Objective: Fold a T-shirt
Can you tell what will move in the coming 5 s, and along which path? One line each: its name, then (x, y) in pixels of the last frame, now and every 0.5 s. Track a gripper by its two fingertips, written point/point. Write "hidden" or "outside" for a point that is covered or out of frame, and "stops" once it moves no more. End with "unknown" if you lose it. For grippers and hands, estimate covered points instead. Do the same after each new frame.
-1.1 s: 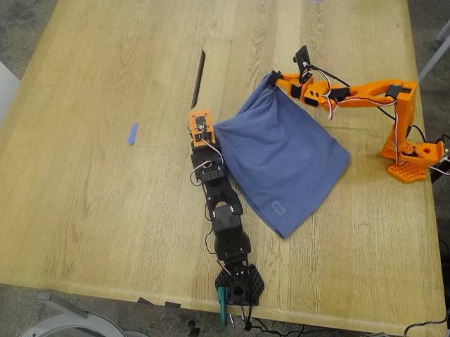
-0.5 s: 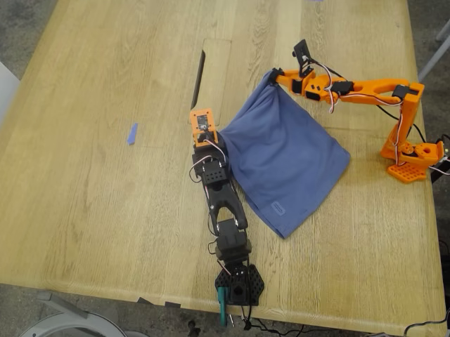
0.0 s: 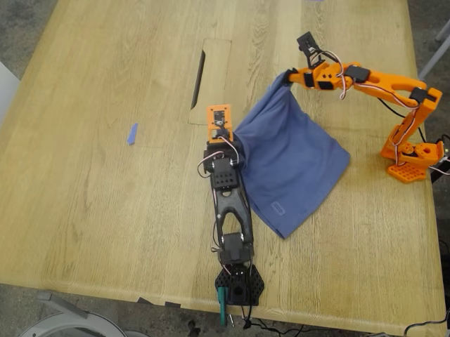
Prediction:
blue T-shirt: (288, 157) (293, 164) (296, 168) (295, 170) (293, 172) (293, 172) (292, 173) (293, 174) stops
left gripper: (233, 134)/(229, 134) (255, 158)/(251, 157) (272, 178)/(268, 177) (282, 195)/(278, 193) (293, 211)/(289, 208) (289, 214)/(285, 212) (292, 219)/(284, 217) (292, 204)/(284, 202) (290, 184)/(284, 183) (286, 172)/(281, 170) (270, 168)/(265, 168)
right gripper: (285, 75)/(285, 81) (304, 91)/(305, 97) (318, 107)/(320, 113) (326, 122)/(329, 127) (334, 136)/(337, 142) (339, 142)/(342, 148) (360, 155)/(364, 159) (348, 153)/(352, 157) (327, 146)/(331, 151) (308, 150)/(311, 156) (308, 160)/(311, 165)

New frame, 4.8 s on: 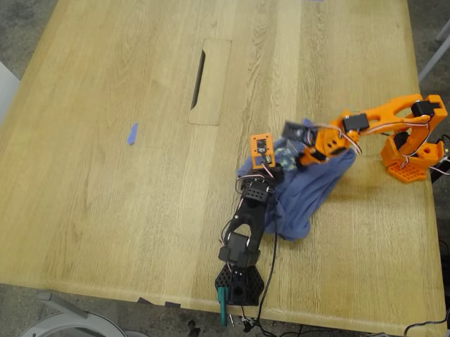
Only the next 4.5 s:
left gripper: (282, 170)/(277, 169) (252, 165)/(248, 166) (257, 160)/(253, 161) (302, 174)/(297, 173) (262, 160)/(257, 161) (222, 169)/(218, 171) (175, 240)/(174, 244) (185, 267)/(185, 272) stops
right gripper: (297, 162)/(300, 167) (325, 157)/(328, 163) (315, 131)/(318, 137) (297, 162)/(301, 167) (319, 154)/(323, 161) (350, 112)/(351, 119) (407, 105)/(410, 108) (419, 115)/(423, 117) (424, 117)/(428, 119) (424, 117)/(428, 119)

